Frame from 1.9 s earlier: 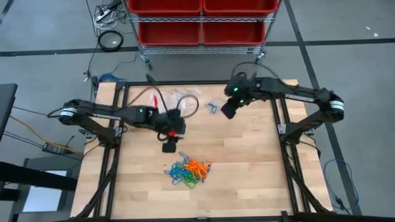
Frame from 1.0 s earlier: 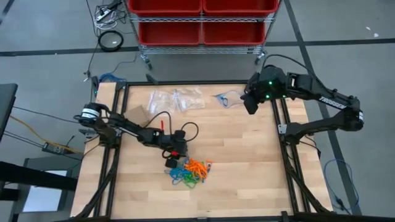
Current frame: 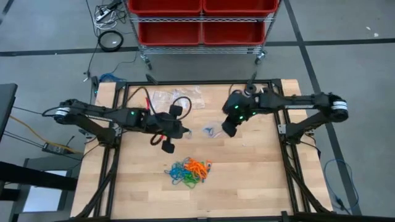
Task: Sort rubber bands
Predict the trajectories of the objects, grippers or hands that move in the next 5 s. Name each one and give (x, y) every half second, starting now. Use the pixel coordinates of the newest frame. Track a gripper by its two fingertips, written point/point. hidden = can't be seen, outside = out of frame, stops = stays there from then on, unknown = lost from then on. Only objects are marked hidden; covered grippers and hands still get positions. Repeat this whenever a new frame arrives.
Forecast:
clear zip bag: (214, 129) (203, 134) (198, 134) (197, 133) (197, 133) (197, 133) (197, 132) (197, 131) (197, 131) (197, 131) (200, 126)
blue rubber band: (209, 131) (199, 136) (195, 137) (194, 134) (193, 135) (193, 134) (193, 134) (193, 134) (193, 134) (193, 133) (196, 128)
blue rubber band: (188, 134) (193, 137) (196, 137) (196, 134) (194, 136) hidden hidden hidden hidden hidden (196, 128)
robot's left gripper: (189, 130)/(189, 130) (192, 132)/(192, 132) (194, 131)/(194, 132) (194, 125)/(194, 125) (192, 130)/(192, 130) (188, 126)/(188, 127) (193, 131)/(193, 131) (192, 137)/(192, 138) (192, 132)/(191, 133) (193, 121)/(192, 127) (187, 131)/(186, 138)
robot's right gripper: (222, 127)/(222, 127) (205, 132)/(205, 132) (203, 130)/(203, 130) (202, 130)/(202, 130) (201, 130)/(201, 130) (200, 131)/(200, 131) (200, 130)/(200, 130) (198, 130)/(198, 130) (197, 131)/(197, 131) (198, 131)/(198, 131) (205, 123)/(205, 123)

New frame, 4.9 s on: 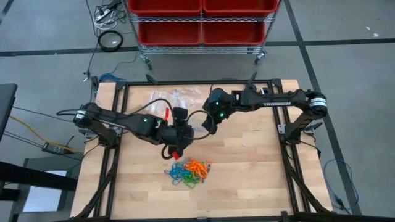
clear zip bag: (199, 128) (206, 118) (212, 109) (215, 107) (211, 115) (202, 130) (196, 136) (195, 138) (197, 132) (200, 124) (203, 116)
blue rubber band: (195, 129) (202, 121) (209, 112) (211, 110) (208, 118) (200, 132) (192, 138) (191, 140) (194, 134) (197, 126) (200, 119)
blue rubber band: (194, 130) (202, 121) (211, 113) (214, 111) (211, 119) (203, 133) (195, 137) (193, 137) (196, 132) (199, 125) (202, 119)
blue rubber band: (172, 172) (172, 172) (172, 172) (172, 171) (173, 167) stops
robot's left gripper: (190, 127)/(189, 133) (175, 158)/(174, 164) (170, 165)/(170, 171) (171, 173)/(171, 173) (171, 159)/(171, 159) (178, 141)/(178, 141) (193, 135)/(193, 135) (193, 137)/(193, 137) (192, 135)/(191, 137) (187, 129)/(186, 135) (179, 145)/(178, 151)
robot's right gripper: (203, 126)/(203, 126) (222, 107)/(222, 107) (229, 103)/(229, 103) (226, 105)/(226, 105) (223, 112)/(223, 112) (211, 130)/(211, 130) (202, 134)/(202, 134) (201, 136)/(201, 136) (201, 134)/(201, 134) (203, 133)/(203, 133) (213, 106)/(213, 106)

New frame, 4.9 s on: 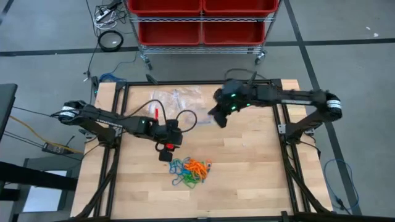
clear zip bag: (202, 117) (208, 113) (213, 109) (215, 107) (214, 106) (215, 111) (216, 120) (216, 124) stops
blue rubber band: (199, 120) (204, 115) (210, 111) (212, 110) (212, 111) (212, 116) (213, 125) stops
blue rubber band: (201, 120) (207, 115) (213, 110) (214, 109) (214, 111) (214, 116) (215, 125) stops
blue rubber band: (172, 164) (172, 164) (172, 164) (172, 164) (173, 164) (172, 162) (170, 157) (171, 153) (173, 151) (174, 152) (175, 155)
blue rubber band: (178, 165) (178, 165) (178, 165) (178, 165) (178, 165) (176, 162) (173, 157) (174, 153) (177, 152) (177, 153) (179, 156)
green rubber band: (180, 165) (180, 165) (180, 165) (180, 165) (180, 165) (180, 162) (181, 158) stops
robot's left gripper: (180, 142)/(179, 148) (175, 155)/(175, 160) (170, 159)/(169, 164) (174, 161)/(173, 165) (174, 162)/(173, 164) (178, 163)/(178, 163) (174, 154)/(174, 154) (173, 151)/(173, 151) (176, 150)/(176, 152) stops
robot's right gripper: (209, 113)/(209, 113) (228, 98)/(228, 98) (225, 104)/(225, 104) (225, 105)/(225, 105) (225, 104)/(225, 104) (225, 105)/(225, 105) (227, 118)/(227, 118) (225, 121)/(225, 121) stops

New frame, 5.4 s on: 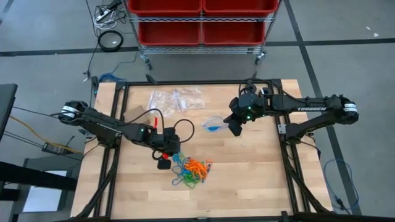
clear zip bag: (215, 124) (215, 124) (214, 124) (214, 124) (214, 124) (208, 127) (198, 131) (199, 132) (199, 131) (198, 128) (199, 124)
blue rubber band: (212, 128) (212, 128) (212, 128) (212, 128) (212, 128) (206, 131) (196, 136) (199, 137) (200, 136) (195, 131) (195, 127)
blue rubber band: (214, 128) (214, 128) (214, 128) (213, 128) (213, 128) (207, 131) (197, 136) (201, 137) (202, 137) (197, 131) (196, 127)
blue rubber band: (175, 158) (174, 160) (172, 160) (173, 157) (174, 154) (183, 144) (196, 129) stops
robot's left gripper: (178, 153)/(178, 153) (175, 151)/(175, 155) (170, 150)/(170, 155) (172, 156)/(172, 159) (174, 157)/(174, 157) (188, 134)/(188, 134) (196, 123)/(196, 123) (199, 124)/(199, 124) (194, 119)/(194, 119) (197, 128)/(197, 130) (195, 122)/(195, 129)
robot's right gripper: (224, 122)/(224, 122) (224, 121)/(224, 121) (224, 121)/(224, 121) (224, 121)/(224, 121) (224, 121)/(224, 121) (217, 126)/(217, 126) (206, 128)/(206, 128) (204, 127)/(204, 127) (204, 128)/(204, 128) (204, 126)/(204, 126) (205, 122)/(205, 122)

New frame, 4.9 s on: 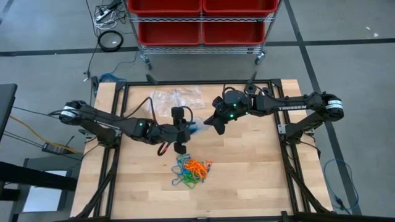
clear zip bag: (198, 126) (205, 111) (209, 105) (209, 108) (209, 111) stops
blue rubber band: (194, 128) (202, 115) (207, 109) (207, 111) (207, 115) stops
blue rubber band: (195, 128) (203, 115) (208, 109) (208, 111) (208, 115) stops
blue rubber band: (193, 128) (202, 115) (207, 109) (208, 112) (207, 115) stops
blue rubber band: (183, 158) (183, 158) (183, 158) (184, 157) (187, 154) (184, 152) (182, 150) (185, 150) (189, 152) stops
robot's left gripper: (196, 123)/(196, 129) (185, 138)/(185, 145) (183, 152)/(182, 159) (185, 156)/(184, 159) (192, 155)/(192, 155) (184, 153)/(184, 153) (184, 148)/(184, 148) (186, 149)/(186, 151) (190, 149)/(190, 151) (194, 150)/(194, 155) (197, 152)/(197, 153)
robot's right gripper: (204, 123)/(204, 123) (213, 109)/(213, 109) (224, 105)/(224, 105) (220, 108)/(220, 108) (220, 111)/(220, 111) stops

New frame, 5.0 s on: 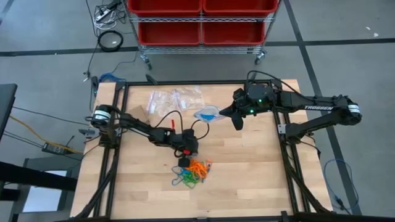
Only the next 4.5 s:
clear zip bag: (209, 114) (205, 122) (201, 130) (199, 129) (198, 129) (199, 125) (203, 119) (206, 117) stops
blue rubber band: (207, 117) (203, 125) (198, 133) (196, 132) (196, 132) (197, 127) (201, 122) (203, 119) stops
blue rubber band: (209, 117) (204, 125) (199, 133) (197, 132) (197, 132) (198, 127) (202, 122) (205, 119) stops
blue rubber band: (208, 117) (203, 125) (199, 134) (196, 133) (197, 132) (198, 128) (201, 122) (204, 120) stops
blue rubber band: (191, 153) (194, 141) (197, 128) (201, 128) (200, 130) (198, 127) (200, 122) (202, 120) stops
robot's left gripper: (197, 152)/(197, 153) (197, 143)/(197, 143) (199, 122)/(199, 122) (203, 122)/(203, 122) (200, 123)/(200, 123) (196, 125)/(196, 129) (188, 130)/(188, 139) (179, 155)/(178, 163) (174, 163)/(173, 170) (179, 167)/(179, 169)
robot's right gripper: (220, 113)/(220, 113) (220, 115)/(220, 115) (207, 129)/(207, 129) (205, 128)/(205, 128) (204, 127)/(204, 127) (206, 121)/(206, 121) (212, 118)/(212, 118) (215, 115)/(215, 115) stops

